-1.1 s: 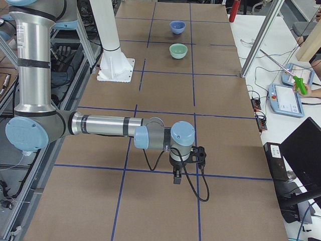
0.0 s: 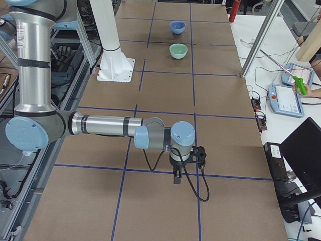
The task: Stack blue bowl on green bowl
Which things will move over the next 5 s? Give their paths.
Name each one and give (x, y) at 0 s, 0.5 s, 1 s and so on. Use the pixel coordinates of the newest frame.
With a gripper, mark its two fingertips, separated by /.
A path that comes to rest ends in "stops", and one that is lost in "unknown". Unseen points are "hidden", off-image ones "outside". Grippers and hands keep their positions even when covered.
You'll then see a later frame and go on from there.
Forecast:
blue bowl: (178, 27) (178, 27) (178, 27) (178, 27) (176, 27) (177, 20) (179, 9) (180, 5) (179, 22) (178, 31) (178, 40)
right gripper: outside outside outside (176, 26)/(176, 23) (176, 24)/(176, 22) outside outside outside (177, 21)/(177, 19) (177, 28)/(177, 27) (176, 37)/(176, 35)

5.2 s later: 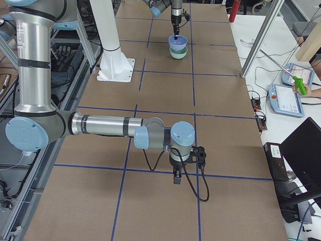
right gripper: (176, 40)/(176, 38) (178, 39)/(178, 37) (180, 38)/(180, 36) (182, 38)/(181, 35) (188, 26)/(188, 24) outside outside outside outside outside outside

